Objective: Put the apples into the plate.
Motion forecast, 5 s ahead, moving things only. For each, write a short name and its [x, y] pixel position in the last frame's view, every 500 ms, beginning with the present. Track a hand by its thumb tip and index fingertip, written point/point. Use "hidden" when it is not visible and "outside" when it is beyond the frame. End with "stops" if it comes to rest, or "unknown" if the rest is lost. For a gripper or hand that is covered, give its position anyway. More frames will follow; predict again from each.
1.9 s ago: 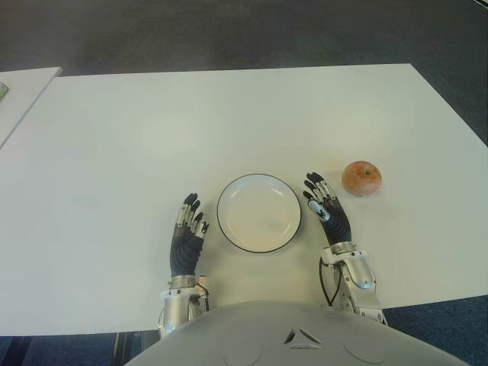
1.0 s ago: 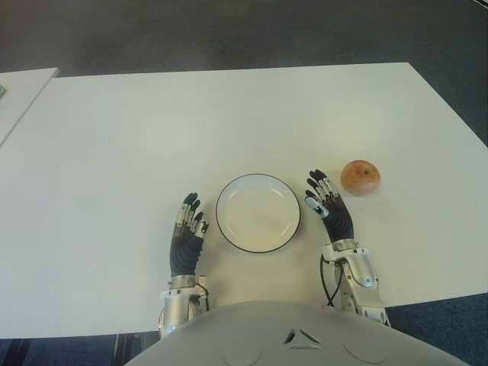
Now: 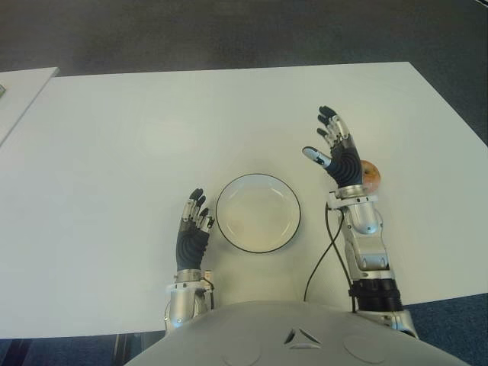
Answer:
left robot hand: [213, 218]/[198, 191] [213, 216]/[199, 188] [212, 215]/[198, 188] [211, 216]/[197, 189] [209, 217]/[195, 191] [207, 217]/[194, 190] [208, 217]/[196, 190] [206, 213]/[195, 190] [204, 209]/[194, 190] [201, 209]/[192, 189] [201, 213]/[191, 189]
right robot hand: [303, 149]/[323, 108] [301, 142]/[321, 75] [320, 143]/[327, 92] [330, 145]/[334, 101] [337, 148]/[341, 106] [342, 153]/[345, 110] [345, 162]/[347, 120] [345, 172]/[347, 130] [345, 181]/[346, 140] [341, 186]/[342, 146] [335, 190]/[336, 151]

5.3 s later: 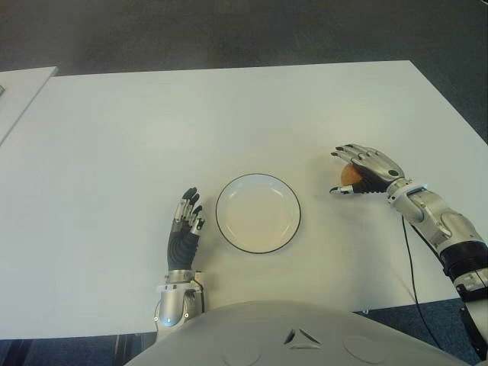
left robot hand: [202, 219]/[192, 190] [200, 219]/[191, 188] [199, 219]/[190, 188] [199, 220]/[189, 188] [199, 220]/[189, 188] [198, 220]/[189, 188] [198, 215]/[191, 189] [197, 212]/[193, 190] stops

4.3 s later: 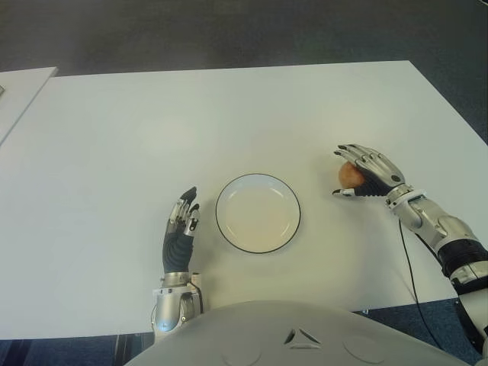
red apple: [357, 176] [356, 175] [356, 174] [355, 173] [356, 171] [356, 169] [350, 157] [328, 149] [302, 164] [275, 179] [269, 193]
right robot hand: [332, 193]/[334, 153] [331, 191]/[336, 156] [330, 190]/[337, 159] [329, 189]/[339, 161] [329, 186]/[339, 159] [329, 183]/[339, 156] [325, 176]/[333, 145] [304, 173]/[309, 137] [282, 192]/[282, 153] [260, 211]/[254, 170] [256, 225]/[247, 184]

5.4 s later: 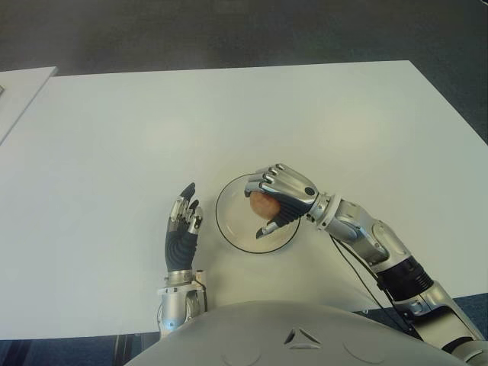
red apple: [268, 203] [269, 207] [270, 210] [269, 217] [271, 217] [272, 216] [272, 215] [271, 214] [269, 215] [266, 223] [273, 224]
right robot hand: [257, 236]/[246, 194] [260, 241]/[248, 200] [263, 245]/[249, 206] [264, 253]/[249, 213] [265, 254]/[251, 213] [265, 253]/[236, 203] [262, 251]/[233, 198] [260, 250]/[233, 196] [255, 246]/[231, 190] [252, 237]/[231, 184] [248, 230]/[230, 178]

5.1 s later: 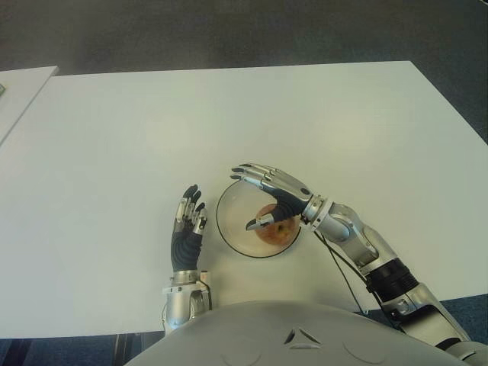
red apple: [275, 224] [271, 211] [265, 199] [255, 193] [252, 195] [256, 205] [260, 215] stops
left robot hand: [204, 210]/[193, 187] [193, 209]/[182, 190] [188, 204]/[178, 185] [181, 193]/[169, 177] [186, 198]/[171, 179] [185, 209]/[170, 188] [183, 220]/[169, 196] [182, 226]/[169, 202] [181, 229]/[168, 205] [177, 222]/[164, 198] [181, 217]/[166, 193]
right robot hand: [247, 228]/[230, 176] [256, 196]/[247, 155] [281, 179]/[274, 151] [297, 167]/[290, 144] [300, 171]/[295, 148] [300, 177]/[297, 152] [300, 183]/[299, 156] [299, 191]/[301, 162] [299, 197]/[304, 169] [308, 194]/[313, 169] [313, 193]/[319, 168]

